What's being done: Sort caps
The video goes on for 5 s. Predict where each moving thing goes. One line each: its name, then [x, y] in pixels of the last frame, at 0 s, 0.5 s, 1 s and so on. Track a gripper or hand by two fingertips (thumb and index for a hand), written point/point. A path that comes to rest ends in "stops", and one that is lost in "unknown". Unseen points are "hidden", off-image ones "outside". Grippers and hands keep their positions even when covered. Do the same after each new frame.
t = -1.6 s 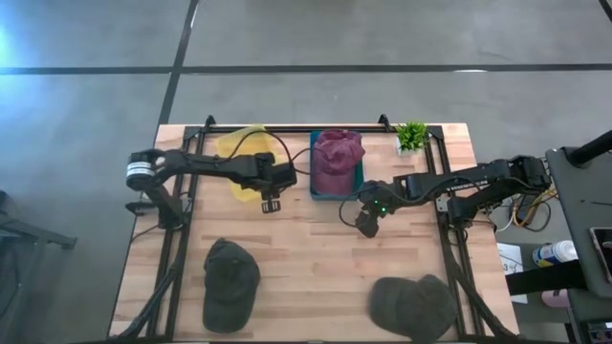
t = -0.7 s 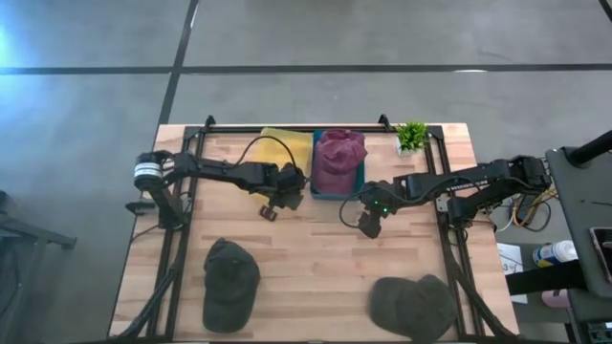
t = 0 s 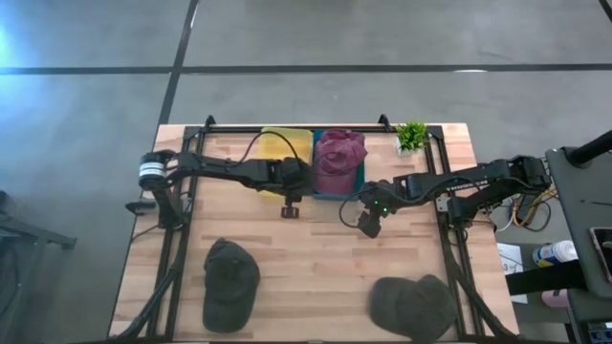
black cap: [230, 286] [230, 286] [230, 286] [230, 286] [230, 286] [230, 286] [255, 272] [298, 250] [312, 248] [316, 261] [307, 254]
robot's left gripper: [304, 192]/[304, 194] [296, 187]/[296, 190] [299, 196]/[298, 198] [304, 192]/[304, 195] [258, 224]/[257, 226] [232, 250]/[231, 253] [248, 276]/[248, 279] [300, 239]/[300, 242] [304, 252]/[304, 255] [319, 272]/[319, 275] [284, 236]/[284, 239]
robot's right gripper: [359, 221]/[365, 210] [359, 221]/[365, 210] [359, 221]/[365, 210] [360, 221]/[365, 211] [356, 225]/[359, 213] [345, 225]/[349, 215] [346, 252]/[350, 241] [350, 261]/[354, 250] [339, 268]/[346, 260] [329, 241]/[336, 232] [351, 267]/[358, 260]

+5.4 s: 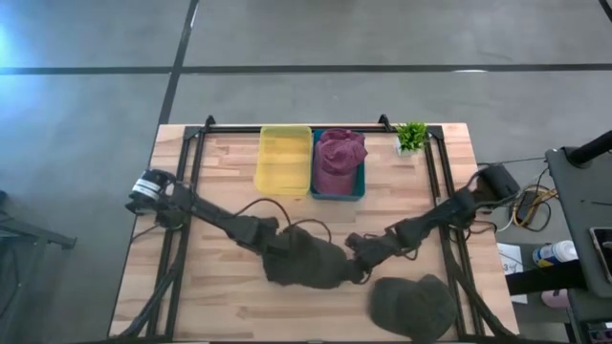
black cap: [306, 260] [306, 239] [306, 219] [317, 223] [335, 243] [338, 252] [329, 250] [322, 246] [316, 242] [311, 238] [304, 244]
robot's left gripper: [281, 253]/[282, 256] [289, 264]/[289, 266] [259, 218]/[261, 221] [266, 224]/[267, 227] [304, 228]/[305, 230] [345, 262]/[345, 263] [336, 249]/[336, 252] [308, 245]/[309, 248] [310, 224]/[311, 227] [287, 244]/[288, 247] [306, 241]/[307, 243]
robot's right gripper: [338, 279]/[345, 274] [322, 262]/[326, 257] [325, 217]/[325, 217] [360, 252]/[359, 252] [366, 268]/[366, 267] [360, 256]/[359, 256] [345, 246]/[344, 246] [341, 233]/[341, 233] [338, 239]/[338, 238] [335, 236]/[335, 236] [326, 241]/[326, 241]

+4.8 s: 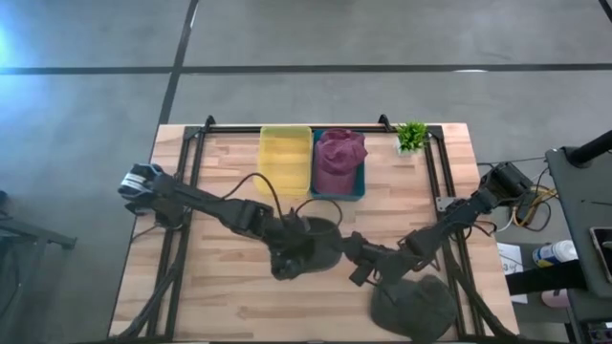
black cap: [307, 245] [300, 243] [297, 242] [295, 241] [295, 240] [295, 240] [295, 239] [294, 239] [293, 238] [292, 238] [290, 227]
robot's left gripper: [308, 256]/[308, 259] [297, 222]/[298, 224] [289, 215]/[290, 217] [289, 227]/[294, 237] [282, 224]/[287, 235] [282, 221]/[286, 234] [266, 221]/[270, 234] [269, 213]/[273, 225] [268, 211]/[273, 223] [263, 202]/[268, 215] [252, 226]/[255, 239]
robot's right gripper: [328, 241]/[328, 241] [324, 241]/[324, 241] [320, 239]/[320, 239] [320, 236]/[320, 236] [319, 237]/[319, 237] [319, 236]/[319, 236] [319, 236]/[319, 236] [318, 236]/[318, 236] [317, 236]/[317, 235] [316, 233]/[315, 233] [314, 226]/[314, 226]

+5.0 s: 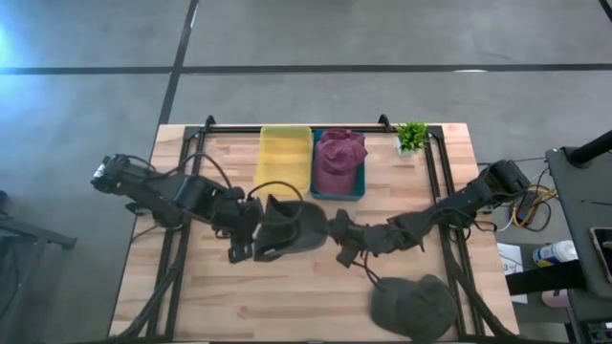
black cap: [290, 227] [287, 201] [284, 181] [291, 155] [296, 142] [297, 142] [298, 143] [300, 144] [300, 144] [300, 143] [284, 154]
robot's left gripper: [252, 226]/[255, 239] [239, 217]/[243, 231] [230, 179]/[237, 194] [224, 154]/[230, 170] [231, 148]/[235, 168] [245, 151]/[246, 170] [258, 156]/[259, 175] [255, 151]/[257, 170] [268, 156]/[269, 175] [274, 166]/[274, 172] [271, 156]/[271, 158]
robot's right gripper: [314, 226]/[314, 226] [309, 211]/[309, 210] [315, 196]/[315, 195] [327, 168]/[328, 167] [339, 158]/[339, 157] [338, 158]/[339, 158] [338, 160]/[339, 159] [338, 160]/[339, 159] [339, 161]/[339, 160] [337, 158]/[337, 157] [337, 165]/[342, 151]

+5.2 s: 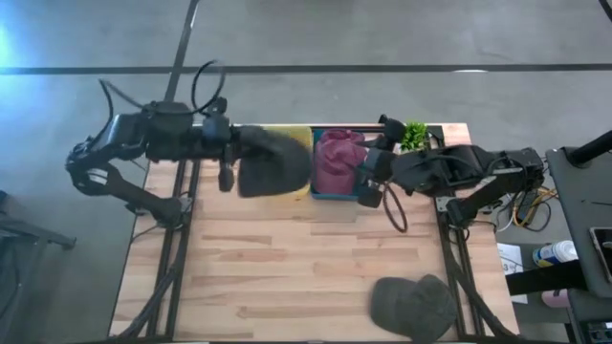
black cap: [274, 162] [278, 153] [283, 144] [282, 155] [280, 162] [285, 159] [289, 156] stops
hand: outside outside outside outside [251, 342]/[239, 337] [270, 339]/[259, 324] [272, 339]/[264, 325] [268, 342]/[263, 337] outside outside outside
robot's left gripper: [265, 144]/[265, 145] [279, 159]/[279, 160] [284, 140]/[284, 141] [282, 144]/[281, 145] [282, 152]/[282, 153] [302, 142]/[301, 143] [300, 131]/[298, 139] [302, 128]/[303, 138] [337, 196]/[335, 207] [342, 237]/[339, 248] [318, 254]/[316, 264]
robot's right gripper: [346, 162]/[353, 145] [366, 165]/[372, 149] [371, 167]/[376, 151] [388, 165]/[395, 150] [384, 163]/[391, 148] [383, 165]/[390, 150] [383, 165]/[390, 150] [389, 169]/[396, 155] [403, 215]/[408, 203] [426, 278]/[430, 266] [420, 322]/[425, 310]

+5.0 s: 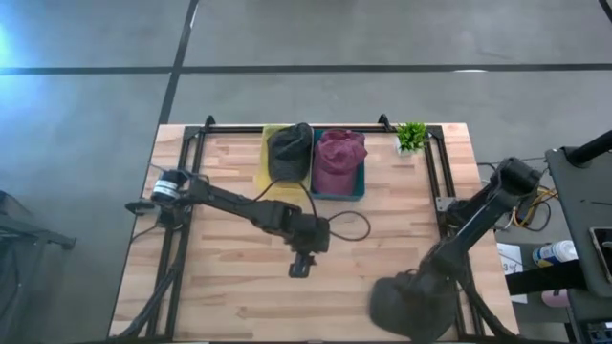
dark gray cap: [413, 307] [363, 299] [350, 295] [350, 294] [349, 293] [354, 295] [355, 296] [355, 293] [355, 286] [326, 244] [295, 252]
robot's left gripper: [318, 254]/[316, 264] [306, 265]/[303, 276] [302, 270]/[302, 280] [299, 275]/[304, 281] [309, 278]/[314, 280] [315, 283]/[320, 286] [310, 283]/[315, 286] [325, 280]/[329, 285] [336, 277]/[336, 278] [304, 253]/[304, 254] [275, 264]/[275, 264]
robot's right gripper: [420, 322]/[425, 310] [361, 305]/[365, 293] [356, 290]/[362, 278] [361, 303]/[368, 293] [357, 301]/[363, 291] [351, 295]/[357, 285] [352, 299]/[357, 289] [345, 305]/[350, 295] [349, 303]/[351, 290] [382, 252]/[388, 239] [360, 249]/[370, 243]

